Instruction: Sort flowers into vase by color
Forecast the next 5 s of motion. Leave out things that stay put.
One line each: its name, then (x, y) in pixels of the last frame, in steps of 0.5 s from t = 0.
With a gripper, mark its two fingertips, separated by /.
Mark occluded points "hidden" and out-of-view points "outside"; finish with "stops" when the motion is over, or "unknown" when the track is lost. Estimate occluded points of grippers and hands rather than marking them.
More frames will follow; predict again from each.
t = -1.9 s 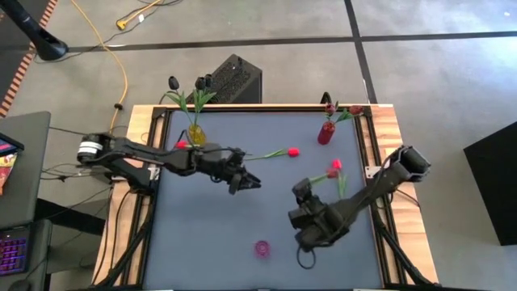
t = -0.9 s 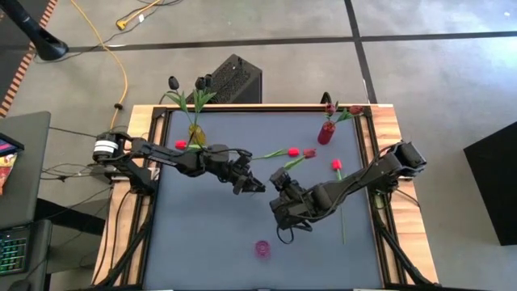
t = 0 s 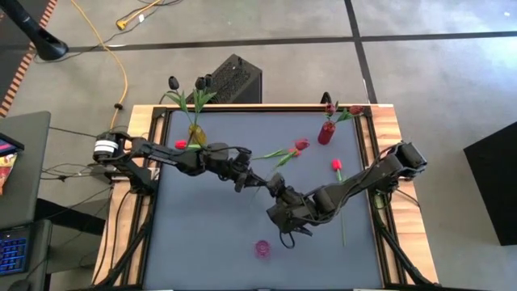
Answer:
dark red tulip: (282, 162) (279, 154) (279, 152) (279, 150) (278, 150) (275, 153) (288, 151) (326, 140) (359, 112) (367, 67) (358, 49)
robot's left gripper: (266, 185)/(266, 185) (267, 173)/(267, 173) (269, 170)/(269, 170) (269, 169)/(269, 169) (269, 167)/(269, 167) (269, 166)/(269, 166) (270, 163)/(269, 167) (269, 158)/(269, 165) stops
robot's right gripper: (268, 184)/(266, 181) (285, 179)/(285, 169) (278, 176)/(279, 167) (269, 167)/(270, 159) (267, 165)/(268, 158) (264, 162)/(264, 159) (269, 163)/(269, 162) (303, 154)/(303, 152) (328, 114)/(328, 113) (338, 61)/(338, 60) (341, 57)/(342, 56)

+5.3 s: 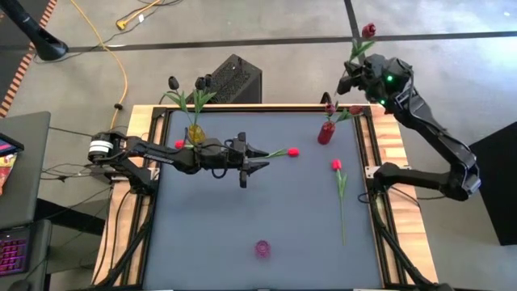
dark red tulip: (357, 54) (351, 65) (343, 75) (349, 73) (359, 70) (361, 70) (352, 74) (347, 78) (342, 82) stops
robot's right gripper: (344, 65)/(345, 65) (342, 78)/(343, 78) (336, 88)/(337, 88) (336, 89)/(336, 89) (349, 82)/(349, 82) (349, 81)/(349, 81) (341, 87)/(341, 87) (339, 92)/(340, 92) (336, 95)/(337, 94) stops

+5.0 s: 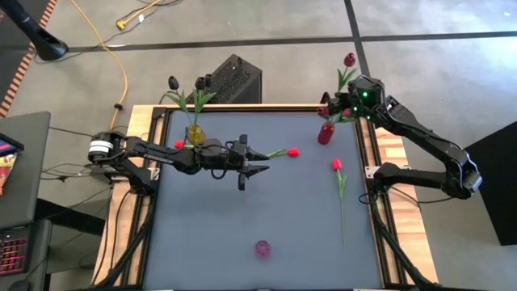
dark red tulip: (342, 84) (338, 87) (337, 103) stops
robot's left gripper: (269, 159)/(269, 167) (269, 159)/(269, 167) (269, 159)/(269, 166) (269, 159)/(269, 166) (269, 159)/(269, 166) (269, 159)/(269, 167) (269, 160)/(269, 167) (268, 161)/(268, 169) (268, 172)/(267, 180) stops
robot's right gripper: (335, 95)/(337, 95) (334, 98)/(341, 96) (340, 97)/(348, 94) (342, 96)/(349, 91) (340, 96)/(348, 93) (343, 85)/(350, 84) (349, 76)/(356, 76) (341, 72)/(347, 72) (326, 110)/(330, 105) (332, 168)/(336, 162) (343, 184)/(350, 180)

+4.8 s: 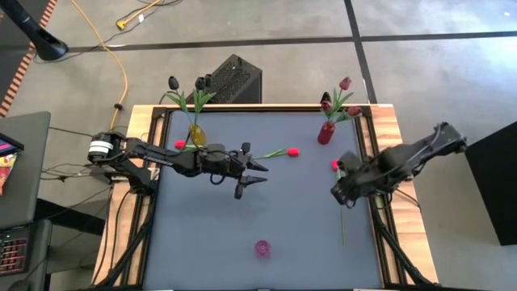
bright red tulip: (341, 192) (341, 192) (341, 192) (341, 192) (323, 187) (306, 182) (289, 182) (278, 204) (268, 219) (262, 223) (264, 223)
robot's right gripper: (338, 184)/(344, 178) (342, 187)/(349, 184) (341, 188)/(348, 186) (340, 199)/(348, 196) (338, 203)/(342, 201) (323, 190)/(323, 190) (293, 194)/(293, 194) (276, 222)/(276, 222) (264, 228)/(264, 227) (261, 233)/(260, 230) (267, 239)/(264, 229)

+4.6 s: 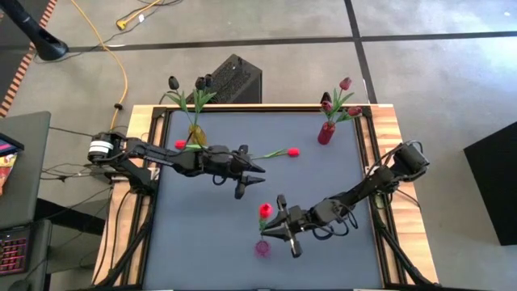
bright red tulip: (268, 156) (268, 156) (268, 156) (268, 156) (268, 156) (268, 156) (276, 151) (280, 135) (216, 125) (201, 188) (223, 234)
robot's left gripper: (265, 172)/(264, 180) (263, 173)/(263, 180) (260, 170)/(261, 177) (260, 156)/(262, 162) (258, 155)/(259, 161) (257, 162)/(257, 163) (264, 156)/(264, 156) (267, 143)/(267, 143) (224, 145)/(224, 145) (213, 199)/(213, 199) (232, 248)/(232, 248)
robot's right gripper: (261, 234)/(260, 230) (271, 238)/(268, 227) (297, 237)/(293, 226) (306, 227)/(302, 216) (307, 227)/(303, 215) (307, 226)/(304, 214) (306, 226)/(303, 214) (305, 225)/(302, 214) (301, 220)/(298, 208) stops

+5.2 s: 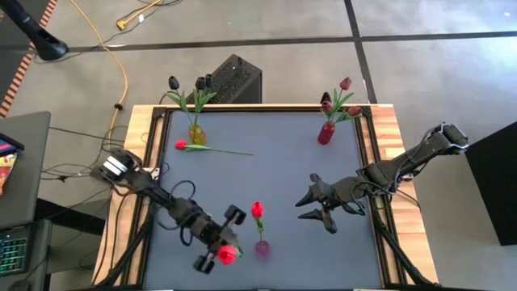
bright red tulip: (232, 253) (253, 249) (267, 246) (273, 244) (274, 245) (276, 246) (278, 246) (281, 245) stops
robot's left gripper: (240, 256)/(240, 256) (265, 251)/(265, 251) (265, 249)/(265, 249) (267, 248)/(267, 248) (267, 247)/(267, 247) (271, 251)/(271, 251) (273, 252)/(273, 252) stops
robot's right gripper: (299, 218)/(296, 206) (299, 219)/(297, 207) (300, 219)/(297, 207) (299, 219)/(297, 207) (299, 219)/(297, 207) (300, 220)/(298, 209) (301, 221)/(298, 210) (303, 252)/(296, 239) (284, 259)/(278, 246) (281, 254)/(275, 242) (276, 253)/(273, 246)

